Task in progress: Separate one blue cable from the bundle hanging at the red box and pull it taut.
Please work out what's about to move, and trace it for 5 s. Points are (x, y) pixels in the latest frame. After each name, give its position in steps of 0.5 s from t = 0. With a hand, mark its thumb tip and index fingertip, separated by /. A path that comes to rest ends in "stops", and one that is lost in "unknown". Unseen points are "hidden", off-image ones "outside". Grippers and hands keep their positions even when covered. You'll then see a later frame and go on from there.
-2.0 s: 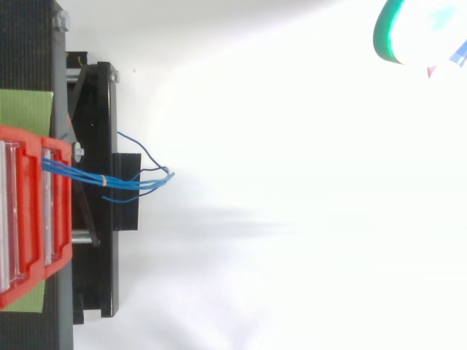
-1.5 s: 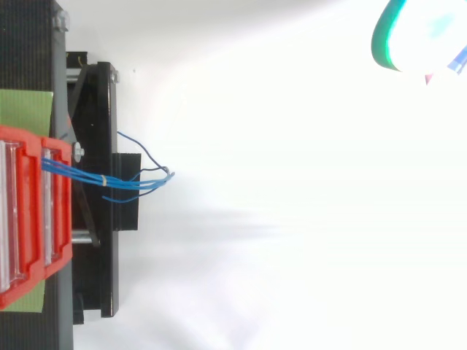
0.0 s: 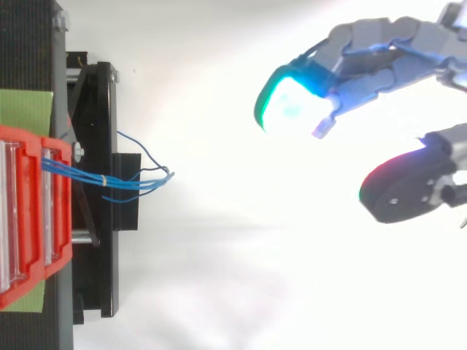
five-fingered robot hand: (361, 188)/(271, 129) (291, 168)/(226, 119) (220, 148)/(180, 110) (183, 173)/(151, 139) (155, 210)/(127, 177) (137, 237)/(109, 203) (133, 239)/(104, 207) (132, 226)/(105, 197) (133, 213)/(106, 188) (134, 200)/(108, 178) (131, 203)/(107, 186)

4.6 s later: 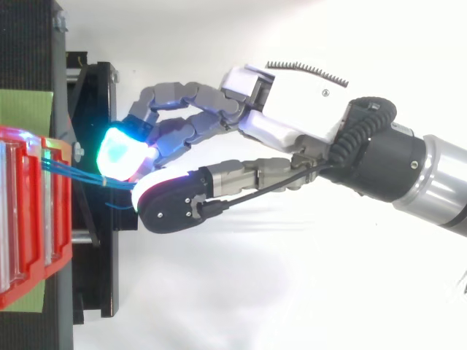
blue cable bundle: (123, 184) (122, 188) (121, 192) (121, 199) (123, 209) (125, 219) (132, 217) (138, 220) (138, 218) (138, 216) (136, 214)
five-fingered robot hand: (134, 198)/(108, 176) (130, 204)/(107, 188) (126, 211)/(105, 200) (124, 221)/(105, 214) (124, 238)/(106, 232) (125, 255)/(108, 249) (128, 261)/(117, 255) (134, 264)/(123, 255) (134, 254)/(126, 255) (134, 250)/(127, 257) (136, 258)/(124, 257)

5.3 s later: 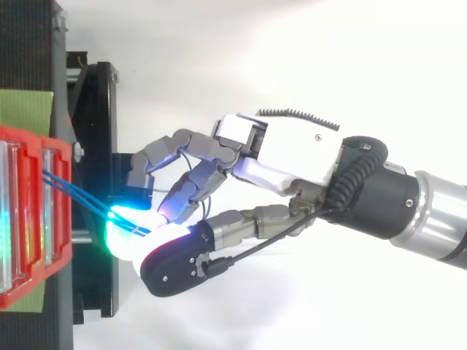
blue cable bundle: (134, 212) (135, 215) (135, 207) (135, 200) (137, 191) (141, 178) (143, 173) (144, 172) (141, 177) (139, 188) (139, 189)
five-fingered robot hand: (137, 265)/(120, 257) (136, 274)/(120, 260) (136, 255)/(122, 250) (137, 245)/(125, 241) (144, 226)/(132, 226) (154, 196)/(141, 205) (160, 181)/(146, 190) (158, 185)/(144, 190) (146, 208)/(133, 202) (140, 227)/(130, 218) (145, 237)/(131, 218)

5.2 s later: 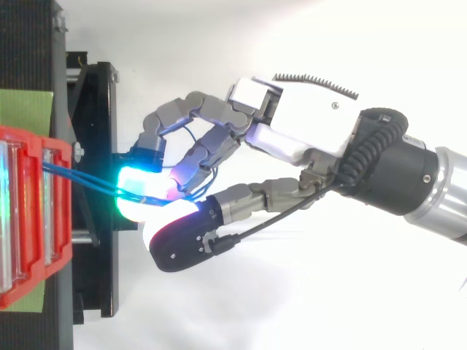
blue cable bundle: (139, 190) (139, 188) (142, 187) (142, 190) (142, 189) (143, 188) (146, 188) (148, 188) (153, 183) (147, 170) (148, 171)
five-fingered robot hand: (146, 240)/(131, 219) (143, 225)/(132, 218) (138, 221)/(136, 219) (145, 236)/(138, 220) (145, 230)/(136, 220) (143, 222)/(138, 219) (145, 224)/(142, 219) (146, 226)/(147, 219) (169, 239)/(161, 207) (175, 225)/(163, 189) (173, 211)/(158, 187)

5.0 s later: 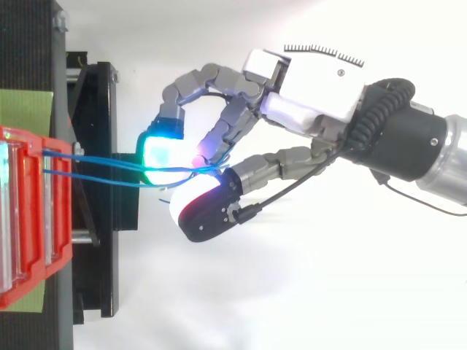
blue cable bundle: (148, 171) (158, 167) (164, 165) (164, 168) (164, 170) (165, 172) stops
five-fingered robot hand: (173, 211)/(158, 187) (180, 185)/(170, 176) (184, 177)/(183, 173) (183, 185)/(180, 174) (187, 197)/(181, 175) (192, 209)/(182, 177) (192, 210)/(180, 177) (185, 194)/(173, 174) (180, 185)/(171, 173) (178, 183)/(172, 173) (178, 188)/(172, 176)

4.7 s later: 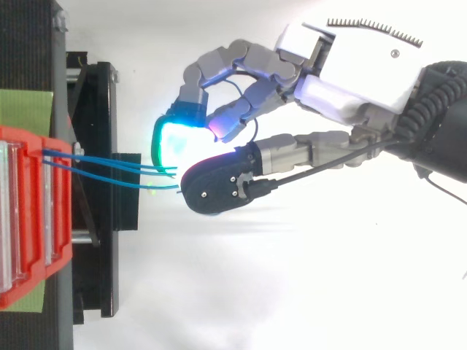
blue cable bundle: (164, 171) (163, 175) (162, 179) (160, 182) (159, 186) (157, 190) (157, 191) (156, 191) (154, 192) (152, 196) (152, 199)
five-fingered robot hand: (177, 182)/(172, 174) (178, 192)/(172, 178) (179, 201)/(171, 182) (180, 208)/(172, 187) (181, 206)/(176, 192) (181, 204)/(180, 196) (183, 210)/(179, 197) (188, 220)/(177, 196) (189, 223)/(175, 198) (179, 218)/(165, 201) (177, 219)/(161, 203)

